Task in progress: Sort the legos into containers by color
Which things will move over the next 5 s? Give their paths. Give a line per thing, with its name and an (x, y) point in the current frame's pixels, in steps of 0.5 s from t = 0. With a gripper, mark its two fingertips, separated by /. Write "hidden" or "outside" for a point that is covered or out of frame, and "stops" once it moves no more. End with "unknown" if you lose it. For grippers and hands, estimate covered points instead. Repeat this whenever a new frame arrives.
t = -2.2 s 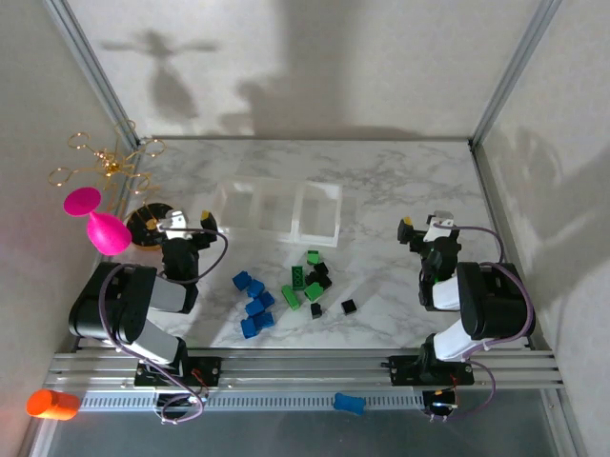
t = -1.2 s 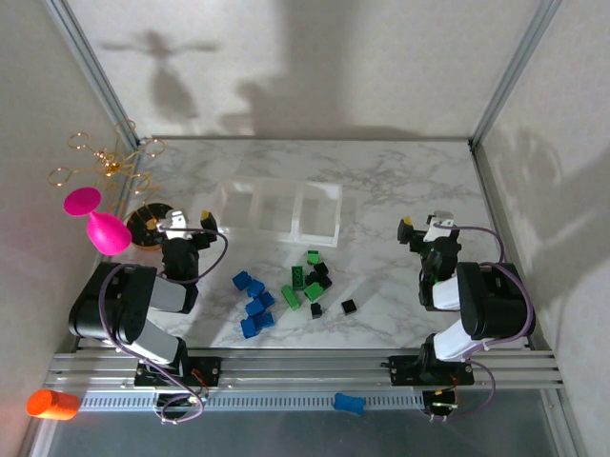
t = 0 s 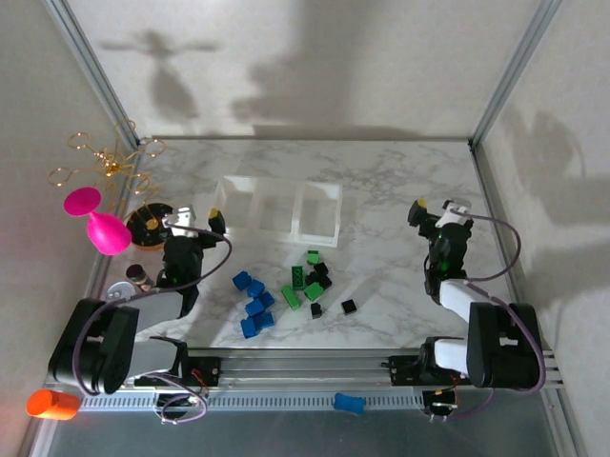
robot's left gripper: (178, 216)/(212, 210) (156, 210)/(186, 196) (178, 227)/(204, 210) (206, 259)/(235, 246) (220, 277)/(249, 271) (215, 284)/(244, 279) (222, 276)/(249, 272) (222, 259)/(248, 254) (227, 265)/(251, 262) (233, 263)/(249, 260) (228, 248)/(242, 244)
robot's right gripper: (423, 201)/(455, 211) (428, 194)/(454, 212) (396, 212)/(423, 227) (332, 254)/(360, 257) (300, 283)/(329, 279) (298, 280)/(327, 278) (298, 279)/(328, 277) (298, 278)/(328, 275) (297, 276)/(327, 274) stops

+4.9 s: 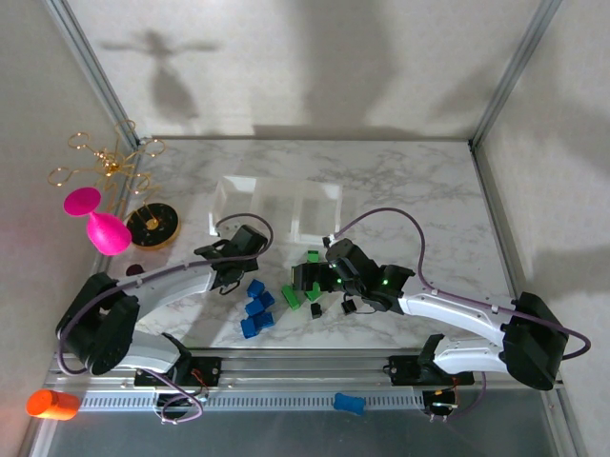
clear three-compartment tray: (276, 210) (276, 210) (281, 210) (289, 210) stops
robot's left gripper: (230, 256)/(244, 253) (224, 216)/(238, 211) (230, 214)/(242, 209) (245, 217)/(259, 211) (243, 215)/(260, 209) (235, 229)/(253, 223) (244, 276)/(267, 273) (246, 282)/(266, 280) (239, 284)/(256, 282) (241, 282)/(253, 281) (242, 271)/(253, 269)
robot's right gripper: (297, 274)/(328, 272) (293, 264)/(323, 263) (300, 260)/(331, 259) (302, 260)/(333, 259) (303, 261)/(333, 260) (297, 269)/(327, 265) (300, 280)/(329, 275) (301, 280)/(330, 275) (301, 280)/(330, 275) (301, 279)/(330, 275) (300, 271)/(330, 269)

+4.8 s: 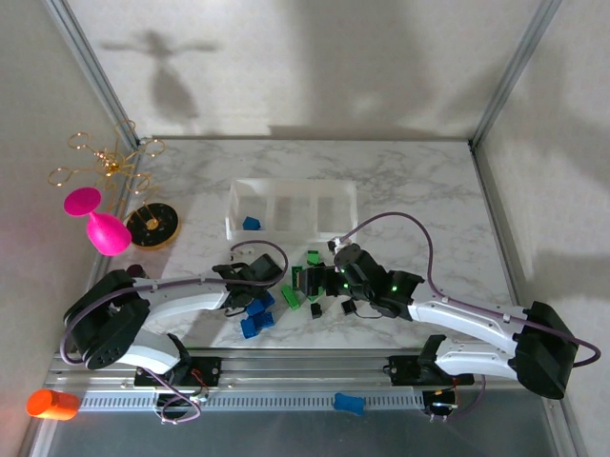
robot's left gripper: (241, 281)/(252, 280) (237, 239)/(248, 236) (233, 197)/(243, 193) (242, 198)/(251, 195) (243, 199)/(256, 195) (242, 190)/(256, 186) (246, 239)/(262, 236) (255, 279)/(274, 277) (248, 295)/(270, 293) (242, 304)/(263, 302) (246, 304)/(263, 301)
robot's right gripper: (302, 277)/(331, 274) (302, 264)/(332, 263) (309, 243)/(338, 245) (314, 238)/(344, 241) (315, 238)/(345, 240) (313, 240)/(343, 240) (314, 267)/(342, 263) (311, 288)/(338, 281) (314, 287)/(341, 282) stops

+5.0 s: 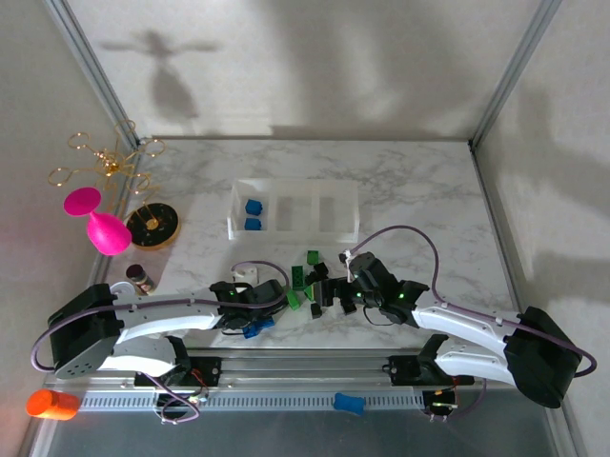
robot's left gripper: (246, 304)/(263, 301) (242, 304)/(260, 301) (237, 272)/(254, 267) (235, 208)/(252, 202) (240, 191)/(255, 184) (242, 189)/(259, 182) (235, 212)/(255, 205) (245, 272)/(268, 267) (252, 295)/(274, 292) (258, 298)/(275, 296) (258, 298)/(271, 296)
robot's right gripper: (316, 290)/(343, 285) (316, 290)/(343, 286) (310, 281)/(338, 277) (309, 270)/(337, 268) (311, 268)/(339, 267) (311, 267)/(339, 265) (306, 275)/(333, 270) (306, 293)/(333, 285) (312, 288)/(340, 282) stops

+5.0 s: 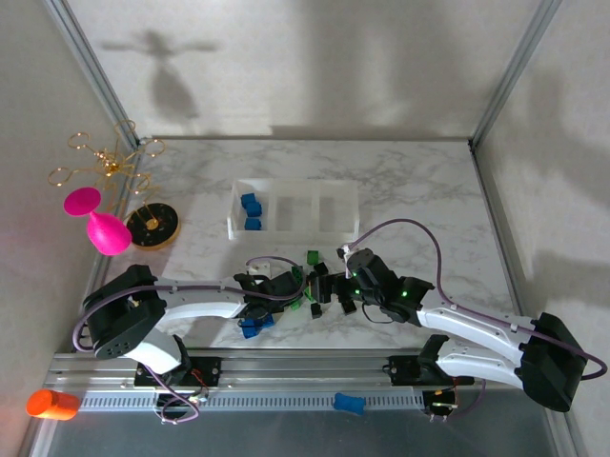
robot's left gripper: (258, 298)/(271, 296) (262, 291)/(273, 289) (247, 252)/(258, 247) (241, 206)/(251, 201) (247, 192)/(257, 188) (247, 194)/(260, 189) (240, 192)/(254, 186) (237, 242)/(253, 237) (238, 301)/(258, 295) (237, 327)/(256, 322) (243, 327)/(257, 323)
robot's right gripper: (313, 285)/(342, 279) (313, 285)/(342, 280) (304, 274)/(331, 271) (302, 264)/(328, 263) (305, 260)/(331, 260) (306, 260)/(332, 259) (306, 262)/(332, 259) (303, 285)/(329, 277) (297, 301)/(322, 290) stops

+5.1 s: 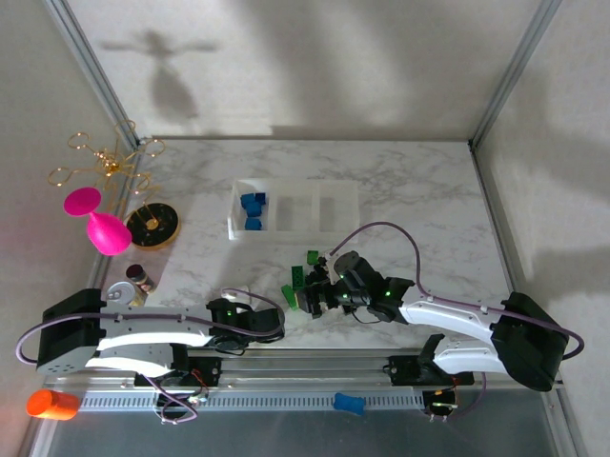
robot's left gripper: (244, 326)/(257, 323) (241, 320)/(252, 317) (227, 264)/(238, 259) (234, 212)/(244, 208) (241, 205)/(251, 202) (238, 206)/(252, 202) (238, 217)/(255, 212) (244, 280)/(266, 276) (251, 317)/(276, 312) (257, 323)/(279, 318) (258, 322)/(275, 319)
robot's right gripper: (298, 297)/(324, 286) (299, 295)/(325, 285) (300, 283)/(326, 277) (300, 268)/(327, 264) (303, 265)/(329, 262) (304, 264)/(330, 261) (304, 270)/(330, 264) (309, 285)/(335, 279) (310, 289)/(336, 283) stops

